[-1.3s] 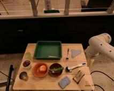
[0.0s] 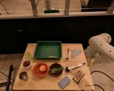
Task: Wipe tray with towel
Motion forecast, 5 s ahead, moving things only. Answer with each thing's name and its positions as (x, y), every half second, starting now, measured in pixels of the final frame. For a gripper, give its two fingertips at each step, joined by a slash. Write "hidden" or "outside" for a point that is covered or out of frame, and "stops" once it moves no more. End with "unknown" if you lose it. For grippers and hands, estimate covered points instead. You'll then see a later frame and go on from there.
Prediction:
robot's right gripper: (88, 66)/(85, 53) (87, 65)/(84, 53) (85, 64)/(83, 52) (83, 63)/(81, 51) (83, 61)/(81, 50) (81, 60)/(80, 49) (81, 59)/(79, 49) (80, 59)/(78, 49) (79, 59)/(78, 49) stops

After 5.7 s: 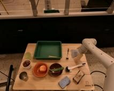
gray folded towel: (75, 53) (75, 53) (75, 53) (75, 53) (75, 53) (75, 54) (76, 56) (74, 55) (71, 55) (69, 54) (66, 54)
robot's right gripper: (78, 59)/(77, 50) (78, 59)/(77, 50) (78, 59)/(77, 50) (77, 59)/(76, 50) (76, 58)/(75, 53) (76, 55)/(76, 55) (78, 56)/(78, 56) (78, 55)/(78, 54) (78, 53)/(78, 52) (76, 51)/(75, 50) (72, 50)/(71, 49)

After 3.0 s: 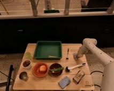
gray folded towel: (76, 56) (74, 55) (71, 55) (69, 54) (66, 54) (64, 53) (61, 53) (58, 52) (56, 52) (53, 51) (51, 51)
robot's right gripper: (78, 56)/(78, 56) (78, 55)/(78, 54) (78, 53)/(78, 52) (76, 51)/(75, 50) (72, 50)/(71, 49) (68, 50)/(67, 49) (64, 50)/(64, 49) (60, 50)/(60, 49) (57, 50)/(57, 49) (54, 50)/(54, 50) (52, 50)/(52, 50)

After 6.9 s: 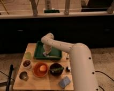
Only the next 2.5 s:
gray folded towel: (46, 54) (47, 54) (50, 53) (52, 51) (50, 51) (45, 52)
robot's right gripper: (47, 54)/(46, 53) (48, 54)/(48, 53) (52, 52)/(51, 52) (53, 50)/(53, 50) (51, 50)/(50, 49) (46, 52)/(46, 52)

